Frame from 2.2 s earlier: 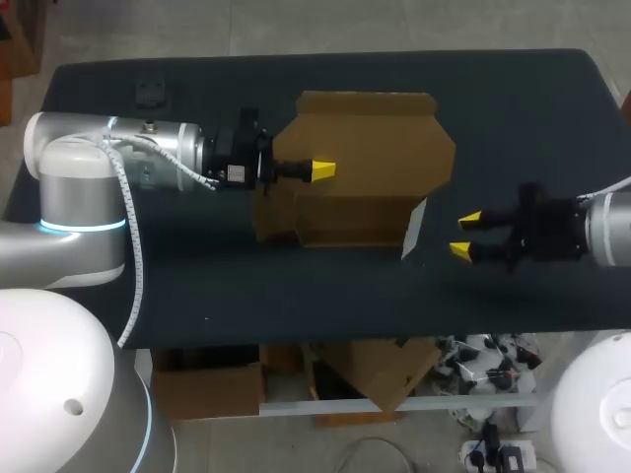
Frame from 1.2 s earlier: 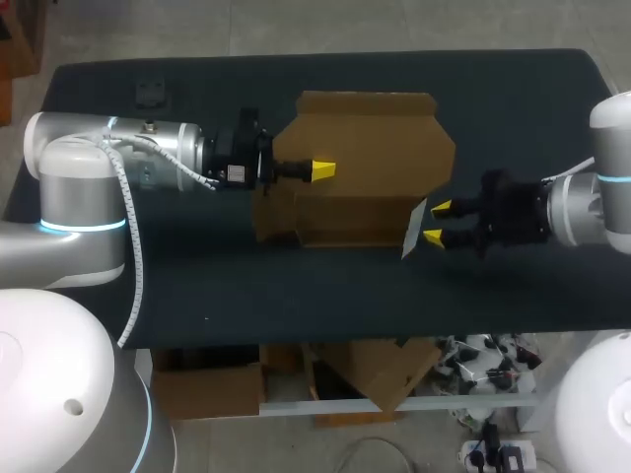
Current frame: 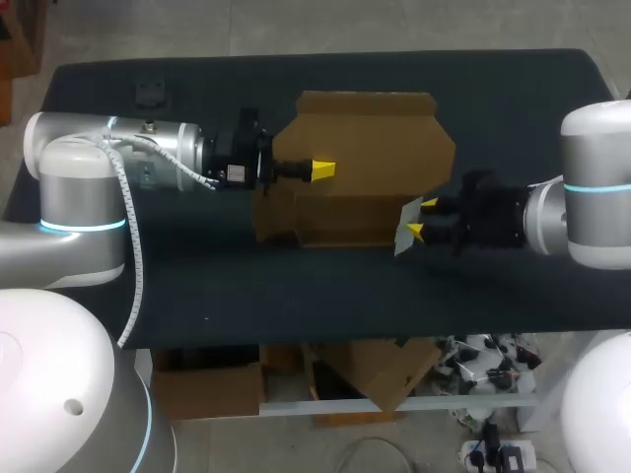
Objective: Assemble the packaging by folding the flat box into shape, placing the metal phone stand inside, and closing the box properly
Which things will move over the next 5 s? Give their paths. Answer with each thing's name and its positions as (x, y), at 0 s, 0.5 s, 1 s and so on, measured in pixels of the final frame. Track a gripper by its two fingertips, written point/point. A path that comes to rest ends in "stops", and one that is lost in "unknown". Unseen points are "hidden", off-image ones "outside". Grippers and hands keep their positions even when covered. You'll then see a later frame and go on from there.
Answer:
right gripper: (406, 225)/(420, 205) (403, 223)/(418, 204) (400, 221)/(417, 203) (398, 217)/(416, 201) (396, 214)/(416, 200) (394, 212)/(416, 199) (393, 209)/(416, 198) (393, 208)/(416, 197) (393, 205)/(415, 195) (392, 202)/(413, 191) (394, 200)/(415, 189)

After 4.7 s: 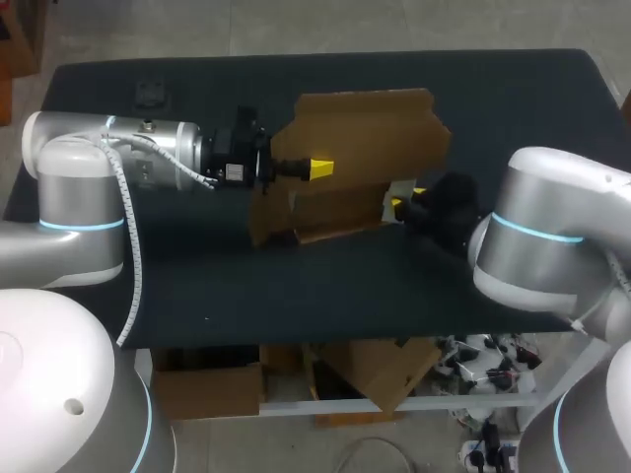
cardboard box: (353, 165) (354, 165) (354, 165) (354, 165) (353, 162) (354, 161) (356, 171) (366, 173) (386, 167) (401, 157) (404, 147)
left gripper: (333, 168)/(332, 166) (333, 169)/(332, 168) (333, 170)/(332, 168) (333, 170)/(332, 169) (332, 170)/(331, 167) (334, 172)/(332, 154) (330, 180)/(329, 139) (315, 184)/(315, 135) (296, 187)/(299, 138) (280, 187)/(287, 140) (270, 186)/(281, 140)
right gripper: (391, 200)/(413, 189) (396, 200)/(416, 188) (399, 203)/(417, 192) (401, 204)/(418, 195) (401, 204)/(417, 195) (401, 201)/(416, 193) (402, 197)/(412, 193) (407, 196)/(414, 195) (419, 195)/(425, 194) (429, 190)/(435, 191) (433, 187)/(440, 188)

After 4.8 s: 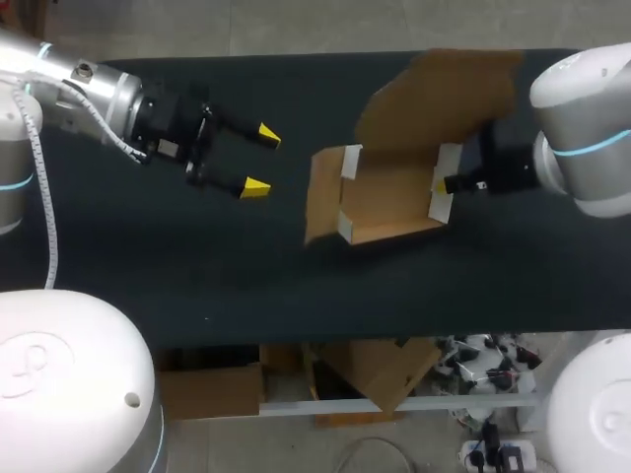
cardboard box: (408, 150) (397, 144) (402, 131) (395, 130) (387, 141) (385, 140) (377, 154) (373, 165) (370, 176) (368, 183) (368, 182)
left gripper: (271, 187)/(281, 141) (269, 183)/(282, 138) (261, 180)/(273, 134) (258, 178)/(264, 133) stops
right gripper: (434, 187)/(441, 188) (432, 186)/(440, 188) (447, 182)/(455, 184) (447, 191)/(459, 190) (446, 200)/(457, 196) (444, 198)/(456, 195) (439, 208)/(451, 205) (436, 219)/(447, 216) (433, 229)/(444, 226) (432, 235)/(442, 232) (432, 233)/(442, 231)

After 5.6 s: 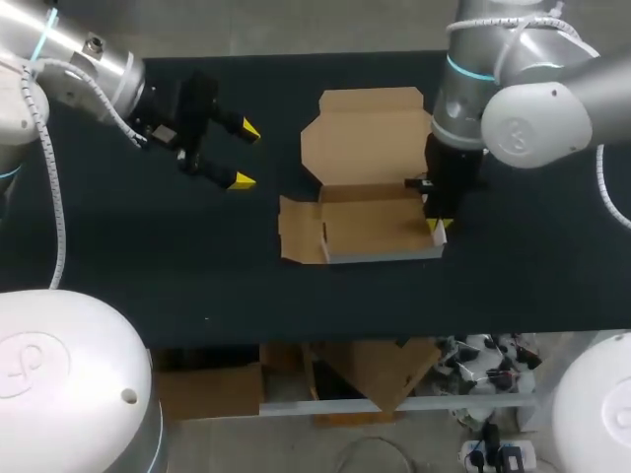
cardboard box: (369, 180) (367, 175) (367, 172) (368, 172) (369, 172) (367, 169) (364, 166) (363, 169) stops

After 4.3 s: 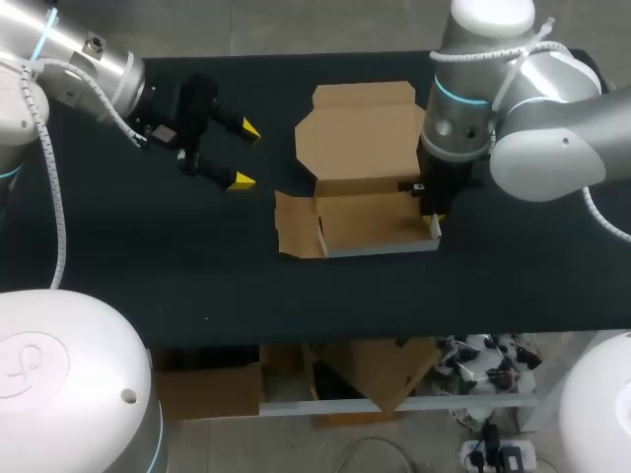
left gripper: (256, 182)/(260, 136) (256, 182)/(260, 136) (263, 177)/(258, 136) (270, 172)/(256, 137) (270, 197)/(239, 177) (281, 195)/(236, 205) (283, 196)/(235, 215) (287, 204)/(247, 220) (291, 213)/(259, 225) (292, 220)/(271, 229) (298, 219)/(285, 225)

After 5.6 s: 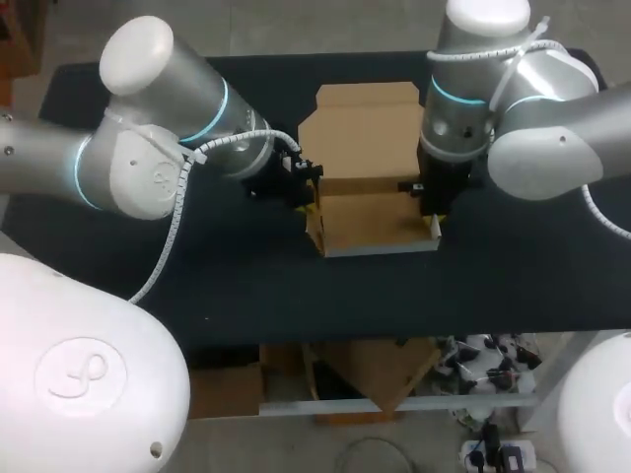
left gripper: (315, 209)/(307, 212) (317, 206)/(297, 211) (290, 201)/(271, 212) (275, 214)/(259, 219) (266, 215)/(260, 219) (268, 218)/(266, 222) (279, 222)/(277, 227) (290, 222)/(286, 228) (301, 218)/(293, 226) (308, 216)/(297, 226) (312, 215)/(300, 226)

